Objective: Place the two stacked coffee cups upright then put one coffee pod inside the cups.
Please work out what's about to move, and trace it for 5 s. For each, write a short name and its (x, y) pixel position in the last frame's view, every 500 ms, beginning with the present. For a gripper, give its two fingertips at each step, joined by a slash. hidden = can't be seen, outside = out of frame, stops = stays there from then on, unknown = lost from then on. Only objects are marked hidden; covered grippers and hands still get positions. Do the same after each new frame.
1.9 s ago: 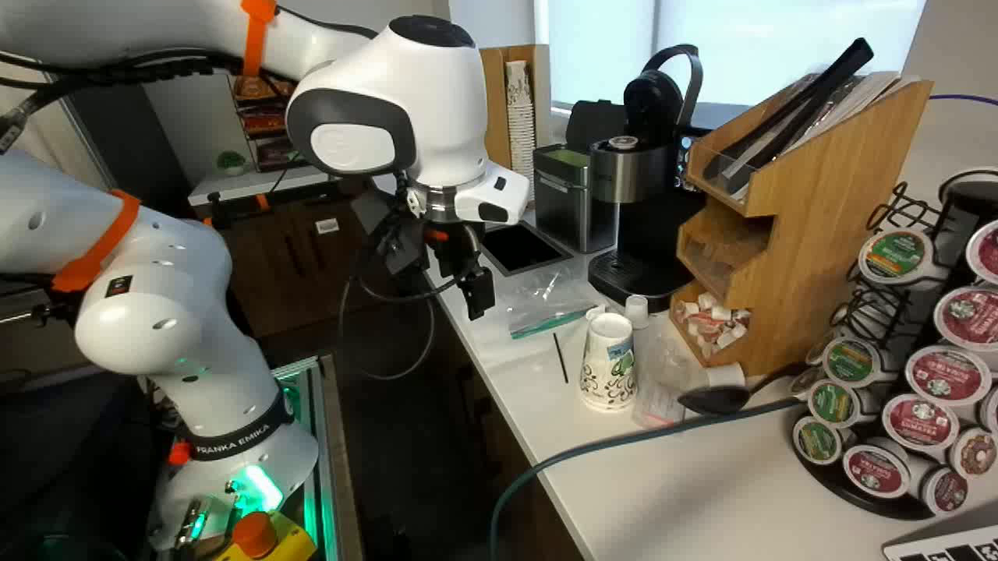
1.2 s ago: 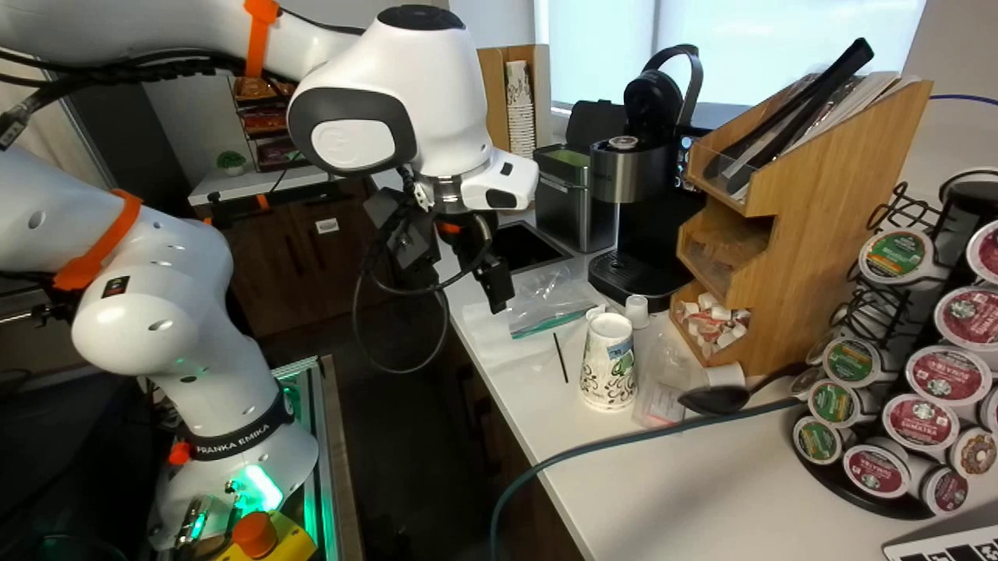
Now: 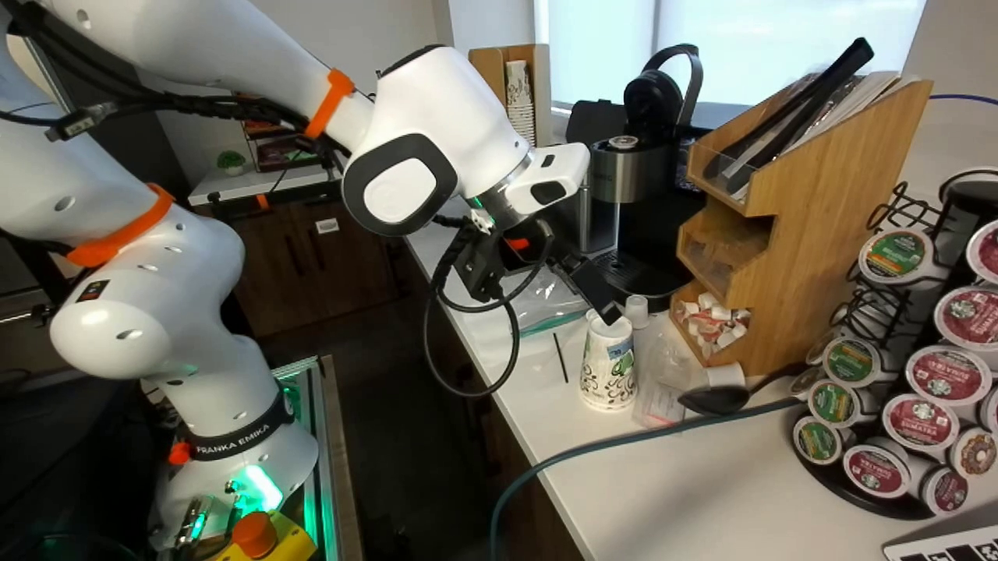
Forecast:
stacked patterned paper coffee cups: (608, 363) (608, 363) (608, 363) (608, 363) (608, 363) (616, 356) (625, 325) (610, 259) (593, 242) (580, 260) (599, 292)
gripper: (613, 318)/(580, 292) (609, 344)/(584, 307) (611, 352)/(588, 314) (616, 348)/(592, 310) (608, 364)/(586, 326) (617, 347)/(598, 326) (626, 327)/(608, 305) (613, 245)/(598, 214) (599, 259)/(597, 215) (572, 280)/(581, 241) (584, 326)/(599, 290)

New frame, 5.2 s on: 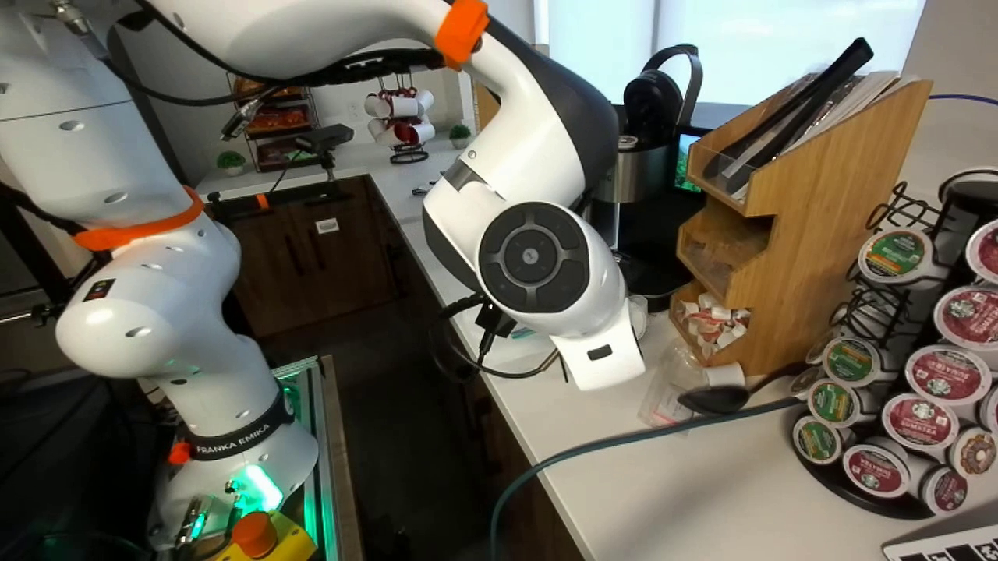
stacked patterned paper coffee cups: (610, 305) (629, 360) (617, 363) (601, 364) (589, 366) (593, 365) (599, 364) (603, 363) (605, 352) (610, 324) (606, 311)
gripper: (595, 335)/(611, 300) (621, 365)/(645, 306) (614, 342)/(618, 294) (581, 330)/(573, 299) (585, 309)/(568, 301) (590, 312)/(568, 306) (595, 323)/(564, 318) (623, 332)/(590, 338) (626, 337)/(614, 341) (630, 305)/(628, 306) (610, 276)/(609, 276)

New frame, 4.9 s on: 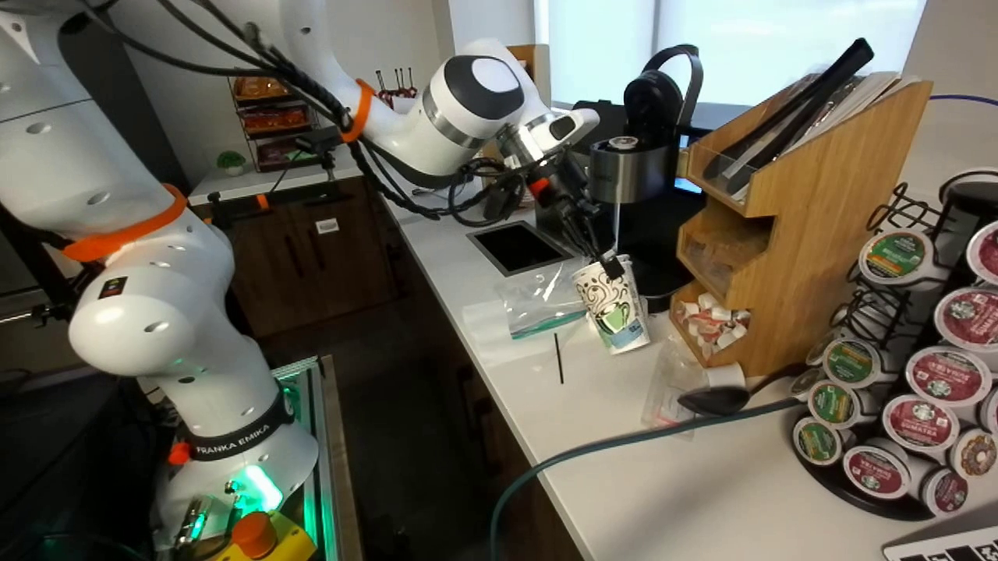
stacked patterned paper coffee cups: (613, 304) (591, 329) (613, 313) (606, 284) (594, 330) (596, 342) (599, 357) stops
gripper: (620, 276)/(618, 276) (591, 314)/(591, 312) (610, 314)/(610, 312) (603, 287)/(603, 284) (590, 337)/(590, 334) (591, 346)/(592, 342) (589, 369)/(595, 334) (594, 314)/(586, 268) (568, 302)/(547, 269) (565, 308)/(542, 277) (590, 312)/(553, 288)

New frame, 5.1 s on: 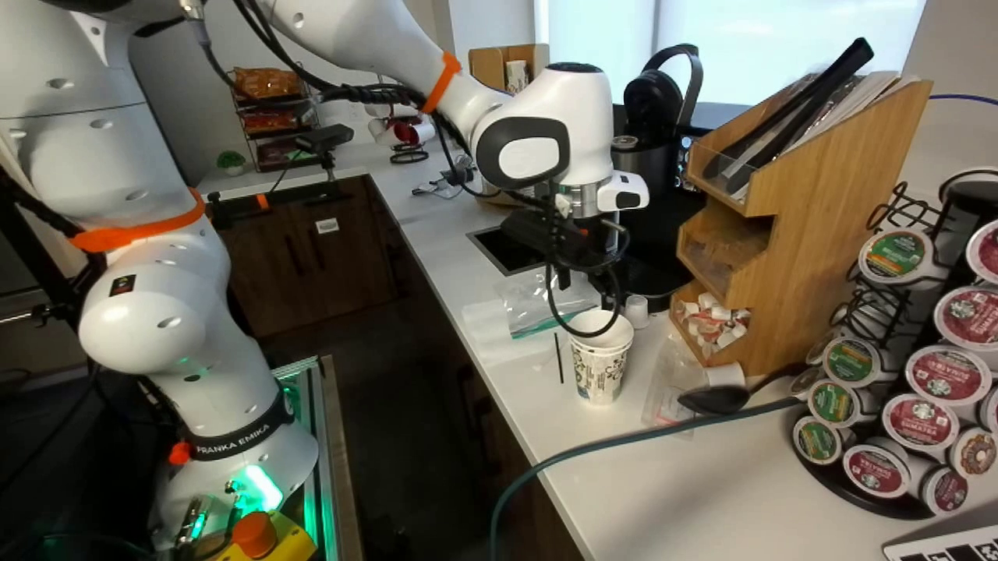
white coffee pod: (636, 310) (636, 310) (636, 310) (636, 310) (636, 310) (636, 310) hidden hidden (637, 295) (633, 271) (626, 244)
gripper: (605, 312)/(565, 291) (644, 286)/(598, 274) (651, 284)/(606, 273) (648, 308)/(607, 293) (645, 315)/(608, 299) (649, 320)/(617, 308) (652, 313)/(623, 304) (651, 308)/(632, 303) (650, 283)/(631, 279) (649, 265)/(629, 261) (643, 229)/(624, 229)

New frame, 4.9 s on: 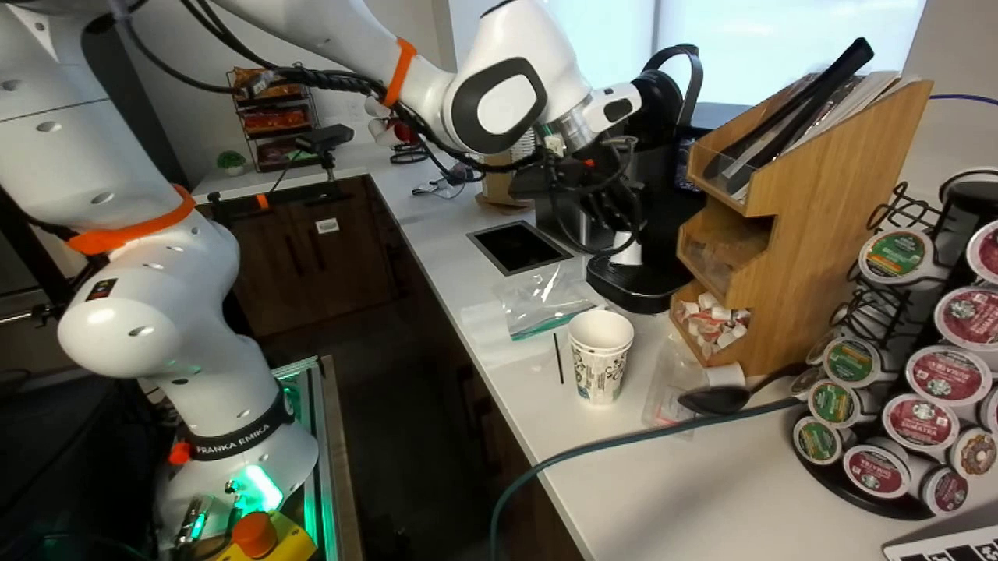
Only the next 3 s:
white coffee pod: (627, 248) (623, 238) (585, 279) (585, 296) (589, 308) (595, 319) (600, 329)
gripper: (643, 240)/(624, 239) (642, 225)/(625, 225) (601, 270)/(588, 262) (598, 288)/(588, 277) (614, 312)/(603, 299) (613, 323)/(602, 310) (622, 324)/(605, 308)

